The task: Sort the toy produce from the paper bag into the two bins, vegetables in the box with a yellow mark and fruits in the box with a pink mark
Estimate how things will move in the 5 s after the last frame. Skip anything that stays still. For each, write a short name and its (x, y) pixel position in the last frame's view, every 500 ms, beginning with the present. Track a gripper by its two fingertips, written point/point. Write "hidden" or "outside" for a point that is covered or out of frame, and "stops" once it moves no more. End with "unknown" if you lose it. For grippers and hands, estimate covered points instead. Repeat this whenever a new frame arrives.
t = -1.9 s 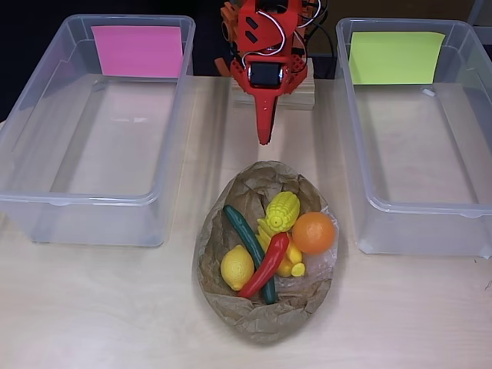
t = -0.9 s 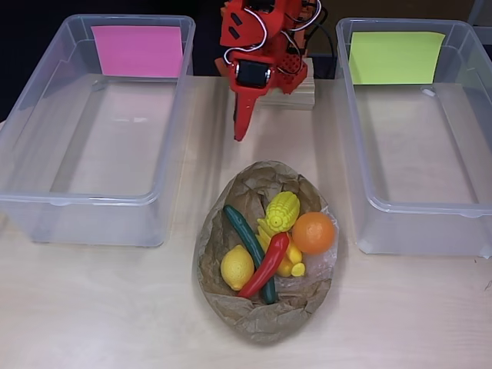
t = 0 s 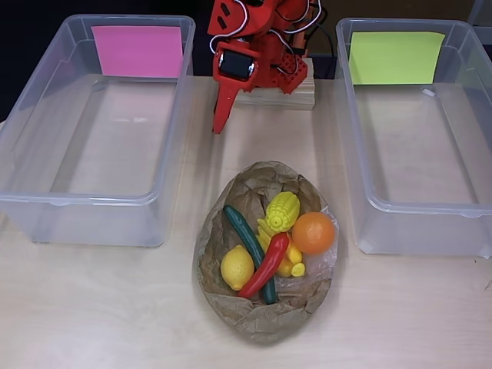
yellow toy corn cob: (282, 211) (282, 211) (282, 211) (282, 211) (278, 203) (274, 194) (282, 177) (338, 124) (394, 72) (411, 111) (411, 132)
toy orange: (314, 233) (314, 233) (314, 233) (314, 233) (308, 232) (303, 231) (298, 231) stops
red toy chili pepper: (268, 266) (268, 266) (268, 266) (268, 266) (266, 275) (265, 284) (264, 291) stops
gripper: (216, 131)/(216, 131) (254, 112)/(254, 112) (279, 167)/(279, 167) (307, 210)/(270, 208) (297, 212)/(260, 208) (293, 224)/(272, 224) (284, 177)/(264, 178) (328, 81)/(307, 82) (406, 79)/(387, 79) (427, 119)/(402, 118) (437, 106)/(402, 111)

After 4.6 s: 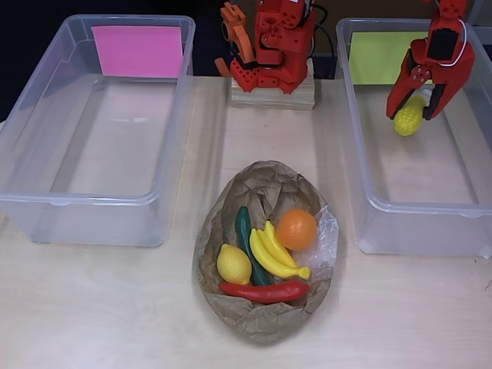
yellow toy corn cob: (411, 115) (411, 136) (402, 131) stops
toy orange: (296, 230) (296, 230) (296, 230) (296, 230) (294, 229) (292, 229) (287, 224) (264, 167) (109, 94) (102, 102) (96, 111)
gripper: (428, 120)/(400, 120) (436, 102)/(401, 109) (451, 145)/(432, 166) (289, 201)/(239, 204) (311, 229)/(269, 208) (319, 247)/(282, 226) (303, 236)/(281, 230) (276, 175)/(251, 175) (123, 110)/(102, 101) (120, 128)/(110, 116) (123, 117)/(102, 97)

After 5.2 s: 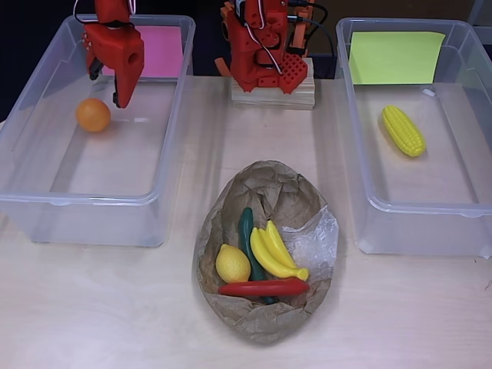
toy orange: (93, 115) (86, 116) (83, 116) (83, 116) (83, 116) (83, 116) (83, 116) (83, 116) (83, 116) (86, 110) (89, 105)
yellow toy banana bunch: (275, 253) (275, 253) (279, 254) (285, 255) (295, 252) (317, 226) (165, 118) (106, 70) (141, 91) (140, 95) (139, 97)
gripper: (120, 106)/(97, 85) (145, 141)/(124, 137) (293, 228)/(287, 232) (298, 249)/(260, 265) (296, 251)/(284, 257) (314, 226)/(305, 237) (171, 135)/(152, 135) (129, 83)/(114, 75) (160, 104)/(147, 90) (147, 92)/(121, 70) (178, 112)/(128, 100)

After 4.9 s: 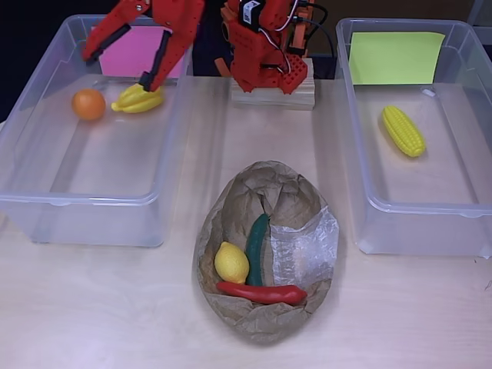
green toy cucumber: (255, 256) (255, 256) (255, 256) (254, 257) (255, 258) (298, 213) (345, 140) (395, 89) (388, 104) (381, 119) (377, 123)
red toy chili pepper: (262, 294) (262, 294) (262, 294) (261, 294) (261, 293) (263, 282) stops
yellow toy lemon: (231, 263) (231, 263) (231, 263) (230, 265) (230, 264) (265, 259) (282, 256) stops
gripper: (155, 97)/(104, 81) (252, 189)/(218, 198) (297, 223)/(263, 229) (274, 242)/(246, 241) (272, 241)/(268, 241) (297, 195)/(293, 196) (342, 110)/(337, 110) (400, 59)/(396, 58) (392, 89)/(384, 89) (392, 103)/(362, 106) (426, 96)/(395, 104)

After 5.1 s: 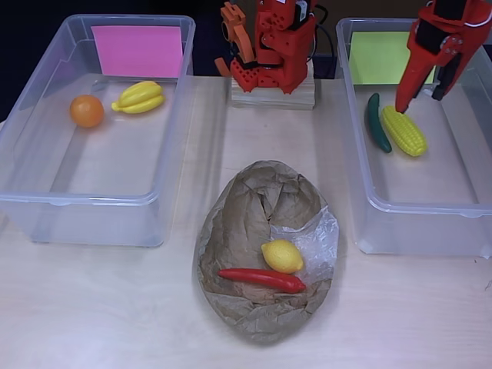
red toy chili pepper: (264, 279) (264, 279) (264, 279) (263, 279) (264, 272) (278, 245) (280, 240) (295, 196) (326, 105) (389, 64) (395, 100)
yellow toy lemon: (282, 256) (282, 256) (282, 256) (282, 256) (280, 248) (259, 208) (265, 209) (277, 230) (283, 251) (284, 256) (284, 256)
gripper: (439, 100)/(410, 113) (422, 136)/(411, 158) (305, 207)/(275, 225) (295, 234)/(264, 256) (300, 249)/(266, 277) (290, 240)/(281, 247) (288, 238)/(284, 241) (294, 201)/(289, 204) (319, 98)/(313, 98) (404, 58)/(397, 58) (413, 105)/(403, 105)

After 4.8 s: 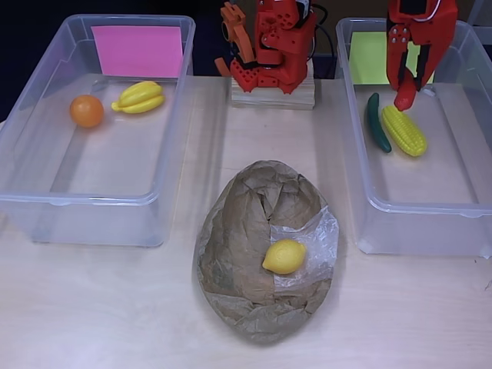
red toy chili pepper: (405, 87) (379, 120) (367, 135) stops
yellow toy lemon: (284, 256) (284, 256) (284, 256) (284, 256) (284, 256) (283, 261) (290, 266) (285, 263) (269, 246) (209, 178) (149, 110)
gripper: (414, 92)/(408, 92) (400, 113)/(375, 114) (434, 110)/(399, 119) (445, 121)/(428, 137) (321, 190)/(289, 198) (285, 240)/(262, 267) (285, 248)/(266, 279) (290, 254)/(271, 288) (295, 257)/(284, 277) (280, 225)/(261, 240) (179, 126)/(148, 124)

